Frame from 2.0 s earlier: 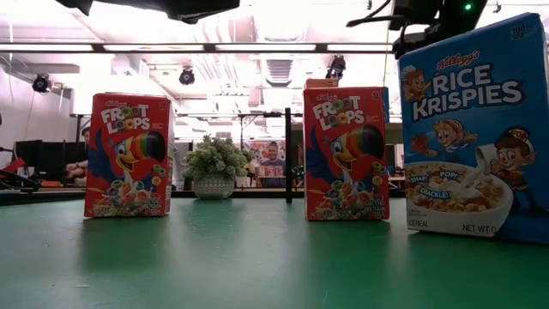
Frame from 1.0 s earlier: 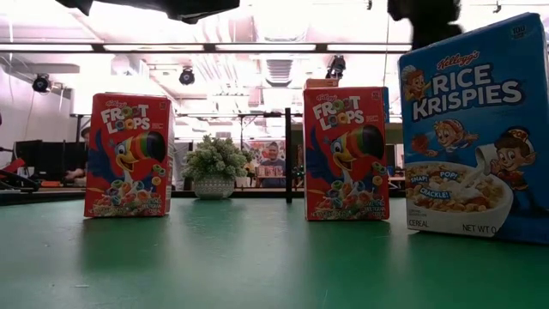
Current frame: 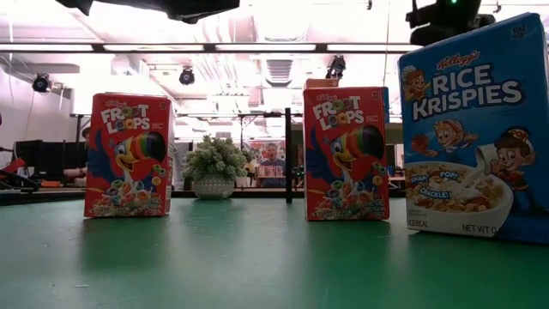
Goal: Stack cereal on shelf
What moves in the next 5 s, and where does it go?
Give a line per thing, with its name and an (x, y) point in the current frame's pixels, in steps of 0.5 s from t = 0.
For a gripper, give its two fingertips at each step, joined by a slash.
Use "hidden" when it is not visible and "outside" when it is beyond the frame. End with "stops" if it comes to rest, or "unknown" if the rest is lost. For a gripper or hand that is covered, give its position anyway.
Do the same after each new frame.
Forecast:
robot's left gripper: (238, 2)/(238, 2) (238, 2)/(238, 2) (238, 2)/(238, 2) (238, 2)/(238, 2) (238, 2)/(238, 2) (241, 10)/(241, 10) stops
robot's right gripper: (441, 75)/(441, 75) (430, 74)/(430, 74) (446, 90)/(446, 90) (436, 98)/(436, 98) (406, 64)/(406, 64) (417, 50)/(417, 50) (429, 82)/(429, 82) (421, 97)/(421, 97) (418, 104)/(418, 104) (406, 102)/(406, 102) (419, 108)/(419, 108)

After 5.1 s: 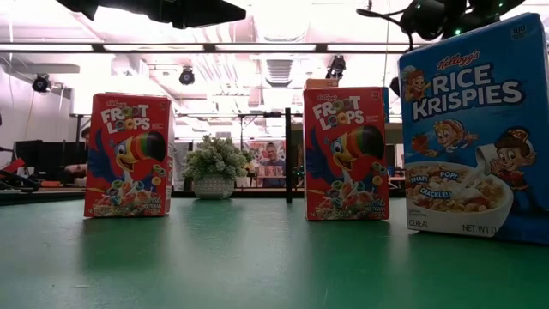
robot's left gripper: (244, 14)/(244, 14) (244, 14)/(244, 14) (244, 14)/(244, 14) (244, 14)/(244, 14) (244, 14)/(244, 14) (244, 14)/(244, 14) (244, 13)/(244, 13) (244, 12)/(244, 12) outside (182, 79)/(173, 61) (159, 97)/(144, 79)
robot's right gripper: (420, 108)/(420, 108) (434, 110)/(434, 110) (431, 103)/(431, 103) (429, 112)/(429, 112) (424, 110)/(424, 110) (424, 112)/(424, 112) (397, 86)/(397, 86) (383, 66)/(383, 66) (381, 32)/(381, 32) (381, 32)/(381, 32) (383, 42)/(383, 42)

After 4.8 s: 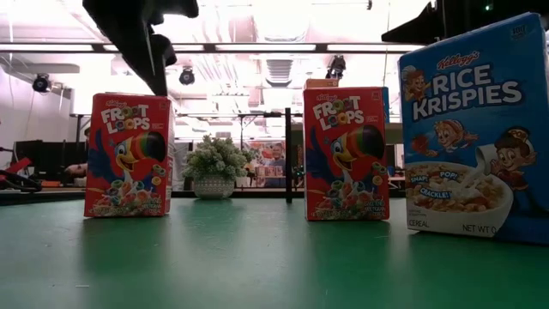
red Froot Loops cereal box: (129, 155) (130, 155) (133, 155) (132, 155) (133, 154) (133, 154) (165, 122) (265, 39) (326, 5) (351, 32) (374, 59)
robot's left gripper: (162, 96)/(148, 77) (157, 112)/(141, 96) (157, 111)/(142, 96) (159, 107)/(143, 90) (151, 99)/(131, 80) (143, 130)/(127, 121) (150, 116)/(141, 110) outside outside (336, 22)/(343, 19) (358, 46)/(367, 44)
robot's right gripper: (382, 39)/(382, 39) (383, 48)/(383, 48) (388, 46)/(388, 46) (390, 44)/(390, 44) (390, 44)/(390, 44) (390, 44)/(390, 44) (393, 38)/(393, 38) (412, 13)/(412, 13) outside outside outside

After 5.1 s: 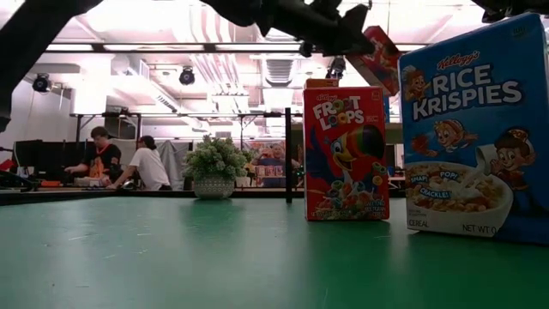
red Froot Loops cereal box: (377, 63) (379, 76) (353, 89) (346, 90) stops
robot's left gripper: (362, 48)/(371, 46) (365, 61)/(375, 58) (361, 63)/(373, 61) (362, 43)/(374, 39) (364, 10)/(376, 6) outside outside (247, 6)/outside (244, 24)/(248, 19) (240, 35)/(243, 32) (240, 32)/(241, 31)
robot's right gripper: outside outside (442, 1)/(442, 1) (442, 1)/(442, 1) (442, 1)/(442, 1) (420, 9)/(420, 9) (412, 10)/(412, 10) (410, 14)/(410, 14) (394, 27)/(394, 27) (389, 3)/(389, 3) (362, 1)/(362, 1)

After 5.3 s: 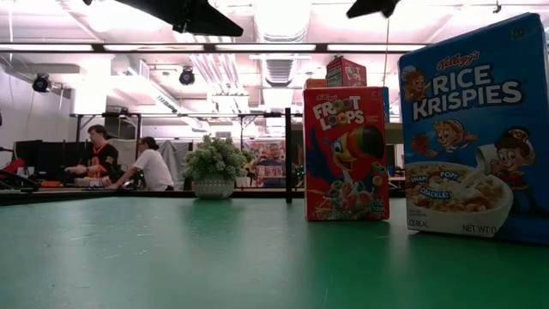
robot's right gripper: (345, 21)/(345, 21) (332, 45)/(332, 45) (331, 55)/(330, 59) (352, 55)/(346, 64) (355, 66)/(349, 73) (350, 67)/(345, 73) (352, 71)/(347, 75) (345, 70)/(341, 75) (342, 83)/(337, 88) (347, 76)/(343, 81) (367, 61)/(365, 65)

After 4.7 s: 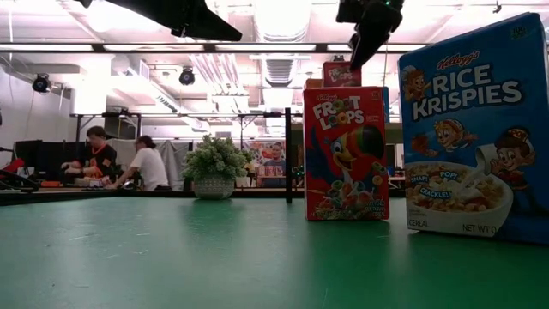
red Froot Loops cereal box: (343, 92) (358, 92) (363, 93) (363, 93) (364, 93) (365, 91) hidden hidden hidden hidden hidden
robot's right gripper: (354, 70)/(350, 74) (368, 58)/(366, 63) (356, 67)/(355, 73) (360, 58)/(359, 65) (363, 69)/(361, 76) (363, 71)/(362, 76) (366, 69)/(365, 73) (395, 56)/(395, 59) (417, 64)/(419, 65) (416, 78)/(418, 79) (406, 56)/(411, 59)

